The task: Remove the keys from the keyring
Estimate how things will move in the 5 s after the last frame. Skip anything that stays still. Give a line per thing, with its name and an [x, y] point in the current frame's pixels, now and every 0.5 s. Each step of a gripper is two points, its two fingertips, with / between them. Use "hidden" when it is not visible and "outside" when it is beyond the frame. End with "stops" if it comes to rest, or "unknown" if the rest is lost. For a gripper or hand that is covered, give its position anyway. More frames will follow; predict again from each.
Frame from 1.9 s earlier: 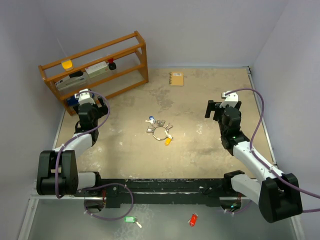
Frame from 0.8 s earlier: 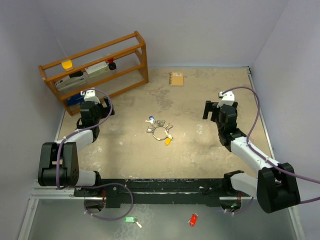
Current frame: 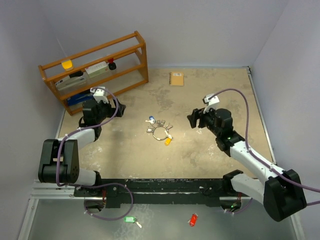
key with yellow tag: [169, 140] [169, 140] [169, 140] [169, 140] [169, 140] [169, 140] [169, 140] [169, 140] [169, 141] [167, 141] [163, 144]
robot's left gripper: [111, 105]/[125, 106] [121, 106]/[123, 107] [122, 107]/[125, 108] [122, 107]/[125, 108] [120, 107]/[129, 109] [122, 108]/[132, 111] [142, 118]/[152, 125] [151, 128]/[159, 134] [155, 125]/[163, 130] [159, 121]/[162, 123] [159, 121]/[160, 122]
robot's right gripper: [188, 116]/[199, 112] [175, 129]/[181, 126] [166, 129]/[170, 126] [167, 131]/[174, 127] [165, 129]/[172, 125] [163, 127]/[170, 124] [165, 120]/[175, 114] [174, 107]/[186, 103] [176, 109]/[189, 104] [177, 108]/[190, 104] [179, 108]/[191, 104]

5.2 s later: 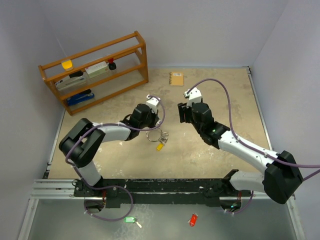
large metal keyring with clips: [156, 134] [156, 121] [156, 115] [156, 112] [156, 108] [159, 102] [160, 110] [160, 112] [163, 113] [163, 109] [159, 100]
key with blue tag: hidden [151, 121] [153, 121] [157, 121] [157, 118] [163, 115] [163, 124] [164, 126] [165, 126] [167, 124] [161, 115]
key with yellow tag: [161, 145] [152, 126] [150, 119] [153, 121] [153, 117] [158, 113] [158, 122] [158, 124] [160, 123] [161, 121] [154, 113]
robot's left gripper: [157, 119]/[158, 119] [156, 103]/[156, 104] [155, 101]/[156, 101] [155, 99]/[156, 100] [152, 97]/[156, 99] [143, 102]/[152, 106] [148, 101]/[156, 108] [155, 104]/[162, 112] [157, 102]/[160, 105] [161, 103]/[161, 104] [152, 92]/[153, 92]
robot's right gripper: [180, 110]/[192, 106] [177, 117]/[187, 113] [162, 119]/[168, 114] [156, 112]/[162, 107] [158, 107]/[159, 107] [164, 101]/[165, 101] [164, 109]/[164, 109] [165, 110]/[165, 110] [164, 113]/[164, 112] [163, 112]/[166, 109] [162, 111]/[175, 97]

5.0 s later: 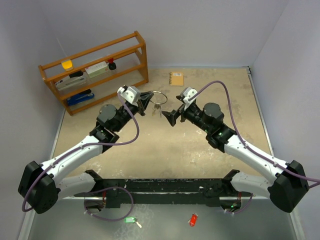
large metal keyring with clips: [158, 99] [158, 97] [157, 95] [156, 94] [155, 94] [155, 94] [157, 95] [172, 106] [164, 109] [174, 109] [169, 107]
key with blue tag: [161, 113] [161, 112] [160, 110] [159, 110] [159, 108] [160, 105] [165, 103] hidden hidden hidden hidden
key with yellow tag: [154, 112] [154, 111] [153, 110] [152, 109] [152, 109] [152, 109] [153, 108] [164, 107] [152, 102] [176, 120] [171, 119]
robot's left gripper: [152, 92]/[153, 93] [150, 90]/[151, 90] [150, 89]/[151, 90] [148, 89]/[149, 89] [147, 89]/[148, 89] [148, 89]/[149, 89] [145, 88]/[147, 88] [141, 87]/[153, 92] [151, 90]/[160, 98] [158, 94]/[167, 106] [163, 94]/[172, 106]
robot's right gripper: [162, 111]/[176, 97] [162, 111]/[170, 103] [157, 115]/[166, 105] [156, 113]/[166, 103] [155, 110]/[163, 102] [158, 106]/[161, 103] [166, 101]/[166, 101] [174, 95]/[174, 95] stops

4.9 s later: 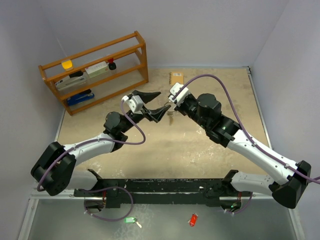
large metal keyring with clips: [170, 107] [165, 106] [173, 109] [166, 104] [167, 104] [169, 107] [168, 106] [167, 105] [163, 103] stops
key with yellow tag: [171, 119] hidden [185, 120] hidden hidden [173, 119] [173, 120] [170, 121] hidden hidden [163, 116]
robot's left gripper: [161, 93]/[170, 105] [166, 95]/[175, 107] [165, 93]/[172, 101] [168, 94]/[173, 99] [170, 94]/[173, 98] [170, 95]/[173, 98] [167, 92]/[170, 95] [168, 93]/[169, 95] [167, 92]/[168, 93] [166, 91]/[168, 92] [161, 89]/[162, 90]
robot's right gripper: [174, 95]/[174, 95] [174, 94]/[174, 94] [173, 95]/[173, 95] [172, 96]/[172, 96] [172, 96]/[172, 95] [172, 96]/[172, 95] [172, 96]/[172, 96] [172, 96]/[173, 95] [171, 97]/[171, 97] [169, 99]/[169, 99] [168, 102]/[168, 102]

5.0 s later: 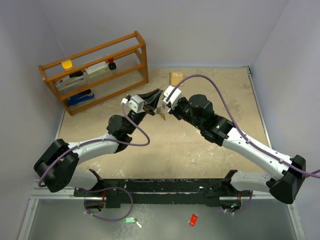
large metal keyring with clips: [161, 102] [154, 102] [147, 101] [150, 103] [152, 105] [154, 102] stops
key with yellow tag: [163, 116] [159, 118] hidden [148, 119] [155, 120] [154, 118] [155, 118] [155, 117] [153, 116] [153, 115] [156, 114]
robot's left gripper: [160, 89]/[162, 90] [152, 88]/[153, 89] [149, 91]/[151, 92] [149, 93]/[150, 94] [150, 94]/[151, 95] [154, 91]/[155, 92] [156, 90]/[157, 91] stops
robot's right gripper: [168, 102]/[168, 102] [178, 102]/[178, 102] [191, 110]/[191, 110] [188, 121]/[194, 118] [187, 111]/[193, 108] [170, 119]/[175, 113] [158, 124]/[161, 117] [153, 122]/[156, 115] [151, 120]/[154, 113] [150, 117]/[152, 113] [152, 114]/[152, 114]

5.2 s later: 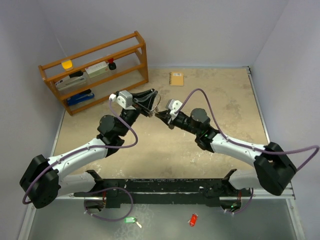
large metal keyring with clips: [155, 103] [162, 106] [169, 107] [170, 108] [167, 108] hidden hidden hidden hidden hidden hidden
robot's left gripper: [154, 89]/[156, 90] [139, 86]/[146, 88] [142, 88]/[151, 90] [147, 88]/[162, 94] [151, 89]/[164, 96] [153, 90]/[166, 98] [164, 92]/[174, 101] [168, 91]/[177, 100] [172, 92]/[180, 100] [174, 90]/[181, 98] [175, 93]/[176, 94]
robot's right gripper: [155, 114]/[156, 113] [173, 107]/[173, 106] [174, 102]/[174, 102] [181, 91]/[181, 91] [177, 89]/[178, 88] [183, 81]/[183, 80] [181, 81]/[181, 81] [180, 82]/[180, 81] stops

